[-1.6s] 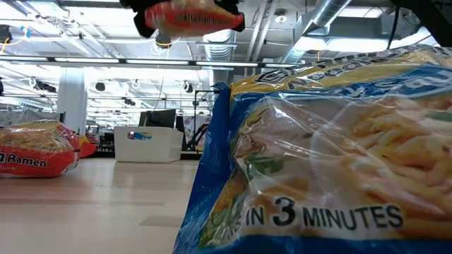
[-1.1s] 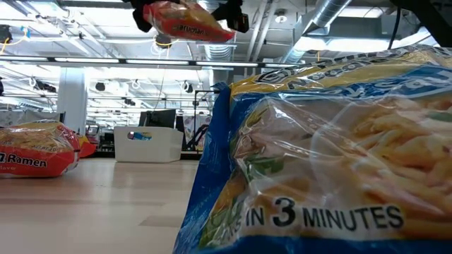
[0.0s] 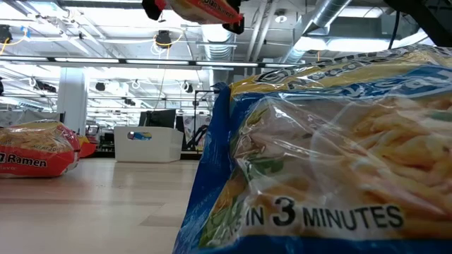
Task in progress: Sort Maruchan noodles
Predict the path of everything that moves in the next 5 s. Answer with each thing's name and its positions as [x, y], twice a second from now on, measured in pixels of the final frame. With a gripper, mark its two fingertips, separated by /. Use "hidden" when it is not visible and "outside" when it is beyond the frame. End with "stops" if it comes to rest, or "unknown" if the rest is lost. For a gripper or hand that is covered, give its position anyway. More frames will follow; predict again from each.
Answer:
orange ramen packet: [201, 5] [201, 5] [201, 5] [200, 4] [201, 6] [201, 9] [213, 19] [241, 40] [268, 61] [279, 67] [287, 64]
robot's left gripper: outside outside outside outside outside outside outside outside outside outside [139, 3]/outside
robot's right gripper: outside/[205, 12] outside/[210, 16] outside/[205, 12] outside/[200, 8] outside outside [219, 5]/[219, 7] [250, 20]/[250, 21] [269, 50]/[270, 51] [276, 66]/[277, 67] [283, 58]/[283, 59]

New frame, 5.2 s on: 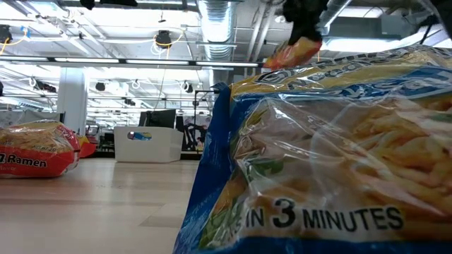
orange ramen packet: [294, 55] [310, 44] hidden hidden hidden hidden hidden hidden hidden hidden hidden
robot's left gripper: [138, 4]/outside [139, 4]/outside [139, 4]/outside [139, 4]/outside [139, 4]/outside [139, 4]/outside [139, 4]/outside [139, 4]/outside [139, 3]/outside outside outside
robot's right gripper: [290, 44]/[291, 45] [312, 25]/[313, 26] [307, 47]/[308, 48] [312, 90]/[313, 91] [302, 112]/[303, 113] [301, 129]/[302, 130] [302, 131]/[305, 132] [300, 122]/[309, 125] [304, 107]/[313, 111] [292, 40]/[297, 50] outside

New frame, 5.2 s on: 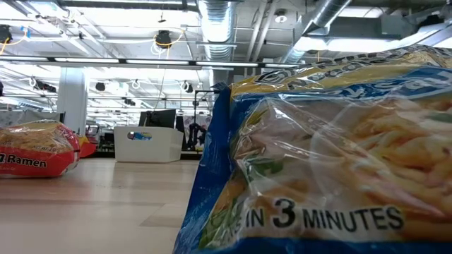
blue ramen packet: [332, 159] [332, 159] [332, 159] [332, 159] [332, 159] [333, 159] [336, 156] [341, 148] [347, 139] [338, 116] [307, 72]
robot's right gripper: outside outside outside outside/[343, 14] [382, 8]/[361, 76] [396, 32]/[368, 101] [388, 76]/[362, 133] [402, 103]/[383, 142] [398, 122]/[397, 123] outside outside

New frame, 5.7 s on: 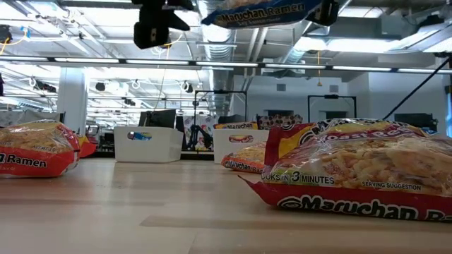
blue ramen packet: [263, 10] [259, 11] [241, 5] hidden hidden hidden hidden hidden hidden hidden [183, 50]
robot's left gripper: [187, 26]/[191, 9] outside outside [206, 8]/outside [204, 2]/outside outside outside outside outside [186, 19]/[187, 15] [169, 55]/[170, 53]

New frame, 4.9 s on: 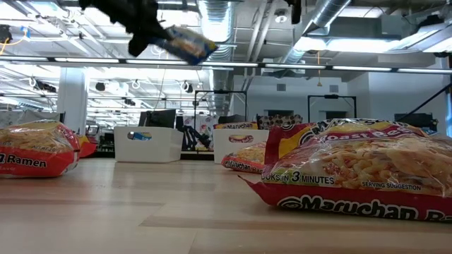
blue ramen packet: [185, 44] [175, 70] [165, 95] [155, 121] [150, 129] [145, 137] [145, 137] [152, 129] [158, 121] [160, 126] [154, 133]
robot's left gripper: [171, 46]/[172, 43] [159, 87]/[160, 85] [143, 109]/[145, 108] [145, 121]/[147, 120] [143, 127]/[148, 123] [136, 136]/[145, 127] [135, 132]/[143, 124] [140, 127]/[140, 127] [149, 117]/[149, 117] [148, 121]/[149, 121] [146, 134]/[150, 131]
robot's right gripper: outside outside/[270, 1] stops

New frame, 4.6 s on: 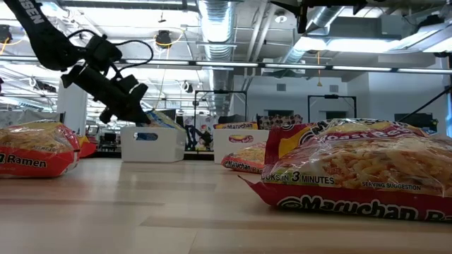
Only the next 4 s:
blue ramen packet: [160, 127] [153, 135] [152, 138] [152, 141] stops
robot's left gripper: [148, 123]/[149, 122] [146, 135]/[151, 130] [140, 131]/[149, 123] [152, 108]/[158, 97] [150, 116]/[157, 105] [157, 120]/[164, 110] [189, 41]/[189, 26] outside outside
robot's right gripper: outside/[270, 0] outside/[270, 0] outside/[270, 0] outside/[270, 0] outside outside [275, 14]/[276, 28] [298, 56]/[303, 69] [288, 92]/[299, 109]

